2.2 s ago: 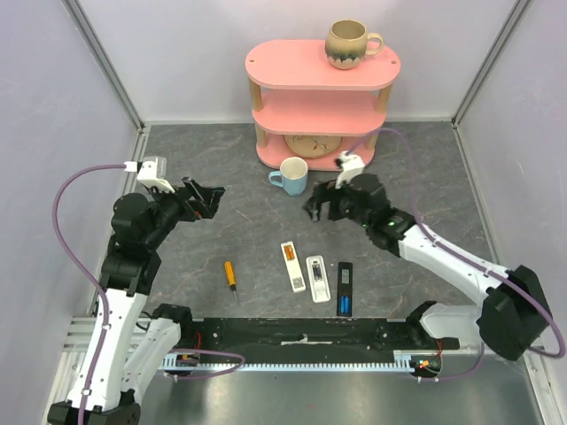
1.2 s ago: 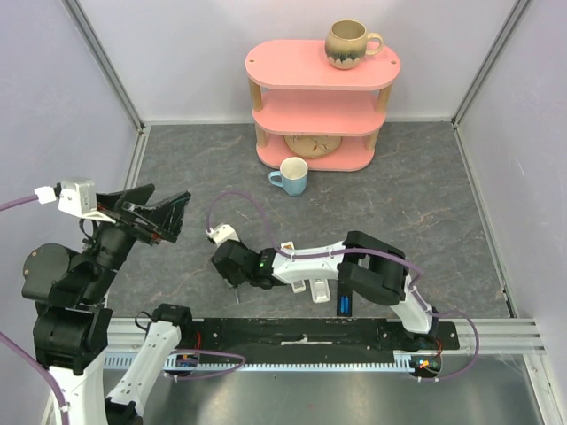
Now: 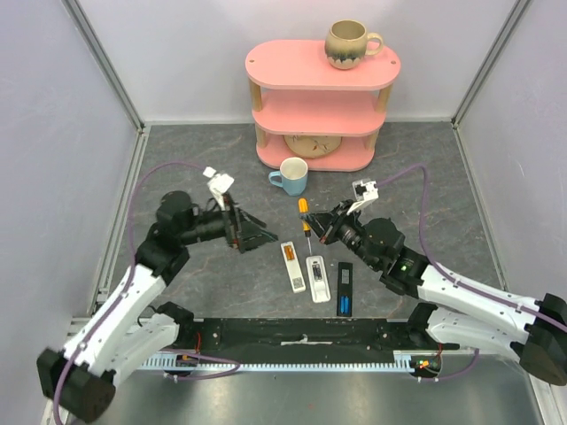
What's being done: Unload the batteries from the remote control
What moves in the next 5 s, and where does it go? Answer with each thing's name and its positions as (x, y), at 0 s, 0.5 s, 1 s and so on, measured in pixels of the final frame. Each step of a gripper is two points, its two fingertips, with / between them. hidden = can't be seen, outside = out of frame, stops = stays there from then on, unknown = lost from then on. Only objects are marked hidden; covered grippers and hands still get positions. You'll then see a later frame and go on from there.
orange-handled screwdriver: (306, 222) (301, 220) (299, 219) (298, 226) (298, 228) (314, 224) (318, 221) (318, 219) (315, 220) (315, 223) (315, 226)
robot's left gripper: (267, 225)/(277, 235) (301, 225)/(309, 234) (307, 230)/(308, 231) (304, 237)/(305, 238) (305, 241)/(305, 243) (300, 225)/(305, 240) (316, 222)/(324, 232) (322, 229)/(322, 229) (318, 231)/(318, 231) (318, 234)/(318, 234) (317, 236)/(317, 236)
robot's right gripper: (305, 213)/(305, 213) (300, 211)/(300, 211) (298, 207)/(308, 206) (293, 200)/(300, 193) (295, 212)/(295, 212) (317, 204)/(317, 204) (323, 206)/(323, 206) (313, 208)/(326, 205) (304, 217)/(307, 209) (311, 217)/(313, 212) (314, 214)/(314, 214)

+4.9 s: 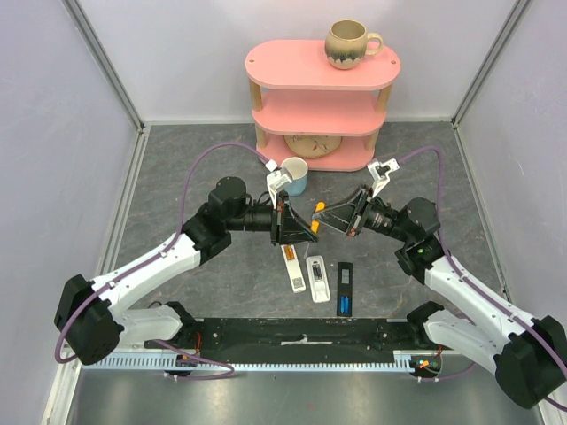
orange-handled screwdriver: (315, 226) (324, 227) (328, 229) (330, 230) (332, 231) (332, 232) (322, 232) (313, 231) (309, 228) stops
robot's left gripper: (317, 236)/(317, 236) (295, 230)/(306, 242) (275, 254)/(292, 260) (287, 248)/(302, 253) (298, 249)/(303, 253) (278, 255)/(293, 267) (274, 271)/(282, 277) stops
robot's right gripper: (314, 214)/(314, 214) (324, 214)/(324, 214) (329, 217)/(329, 217) (331, 219)/(331, 219) (332, 220)/(332, 220) (333, 221)/(333, 221) (327, 225)/(327, 225) (314, 220)/(314, 220) (306, 211)/(306, 211) (308, 213)/(308, 213) (309, 218)/(309, 218)

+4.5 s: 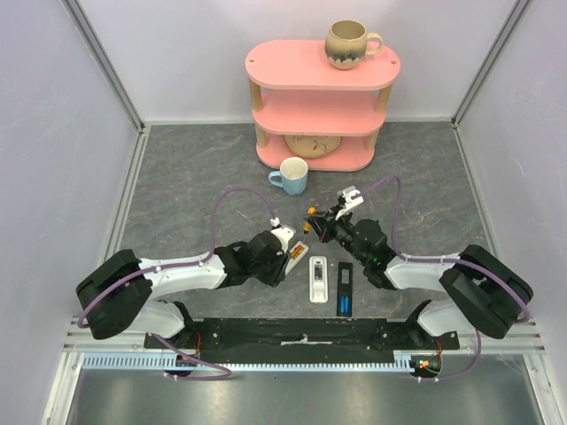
orange-handled screwdriver: (307, 224) (307, 226) (309, 227) (313, 225) (312, 227) (311, 228) (309, 228) (304, 238) (303, 244) (321, 225) (325, 223)
orange battery: (299, 253) (299, 253) (299, 253) (299, 253) (298, 254) (296, 256) (295, 257) (296, 265) (296, 276) stops
robot's right gripper: (309, 214)/(309, 214) (309, 218)/(309, 218) (307, 218)/(307, 218) (314, 216)/(314, 216) (315, 216)/(315, 216) (311, 219)/(311, 219) (311, 219)/(311, 219) (294, 240)/(294, 240) (299, 228)/(299, 228) (325, 210)/(325, 210) (327, 211)/(327, 211)

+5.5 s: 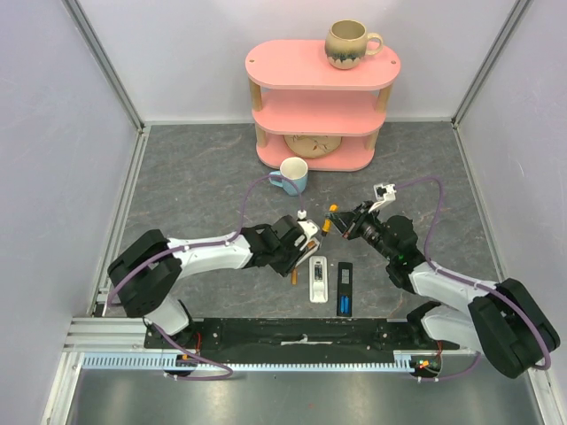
orange-handled screwdriver: (327, 223) (329, 221) (329, 217) (328, 216) (327, 217) (327, 218) (327, 219) (328, 220) (322, 230) (317, 242) (317, 242)
orange battery: (309, 246) (314, 246) (314, 247) (314, 247) (314, 247) (314, 247) (314, 247) (314, 247) (311, 256) (308, 267) (307, 273)
robot's right gripper: (328, 213)/(328, 213) (330, 213)/(330, 213) (331, 207)/(331, 207) (330, 206)/(330, 206) (328, 205)/(328, 205) (330, 209)/(330, 209) (330, 210)/(330, 210) (329, 210)/(329, 210) (329, 210)/(329, 210) (318, 231)/(318, 231) (318, 230)/(318, 230)

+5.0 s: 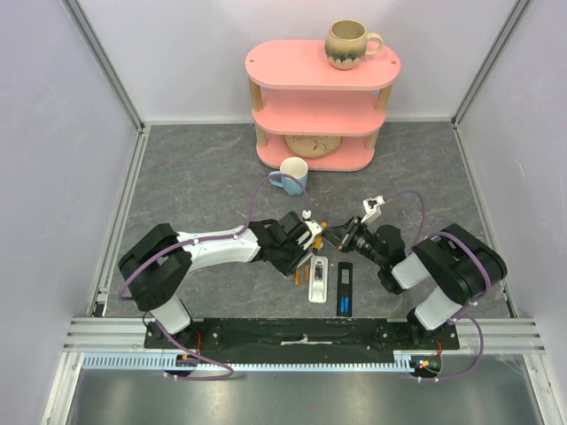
orange-handled screwdriver: (316, 243) (326, 227) (331, 228) (335, 230) (342, 229) (348, 230) stops
slim white remote: (302, 256) (272, 224) (256, 225) (245, 229) stops
wide white remote: (318, 279) (318, 279) (318, 279) (318, 279) (318, 279) (318, 279) (320, 279) (322, 279) (324, 269) hidden hidden
robot's left gripper: (285, 263)/(292, 270) (261, 233)/(270, 237) (237, 239)/(247, 240) (232, 237)/(252, 239) (274, 248)/(292, 255) (307, 273)/(325, 283) (310, 283)/(327, 294) (311, 285)/(327, 295) (315, 278)/(328, 287) (294, 249)/(307, 258) (291, 248)/(302, 258)
robot's right gripper: (318, 231)/(318, 231) (328, 212)/(328, 212) (335, 218)/(335, 218) (336, 219)/(336, 219) (344, 218)/(344, 218) (350, 221)/(350, 221) stops

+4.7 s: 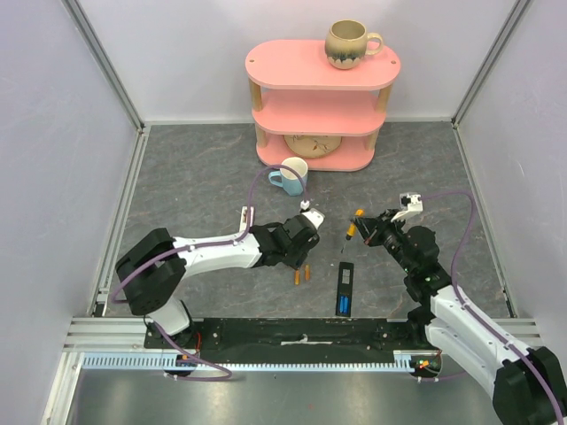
orange-handled screwdriver: (352, 229) (350, 229) (346, 229) (342, 227) (336, 219) (329, 209) (332, 204) (334, 208) (333, 209) (328, 207) (328, 206)
orange battery: (307, 273) (307, 273) (307, 273) (309, 288) (312, 296) (314, 301) stops
robot's left gripper: (288, 248)/(300, 257) (292, 246)/(303, 255) (295, 245)/(304, 255) (298, 244)/(310, 263) (295, 243)/(306, 258) (298, 242)/(306, 253) (301, 239)/(310, 250) (299, 239)/(308, 250) stops
robot's right gripper: (354, 217)/(354, 217) (351, 218)/(351, 218) (349, 218)/(349, 218) (343, 218)/(343, 218) (337, 206)/(337, 206) (327, 203)/(327, 203) (334, 193)/(334, 193) (335, 198)/(335, 198) (337, 195)/(337, 195) (327, 200)/(327, 200) (328, 200)/(328, 200)

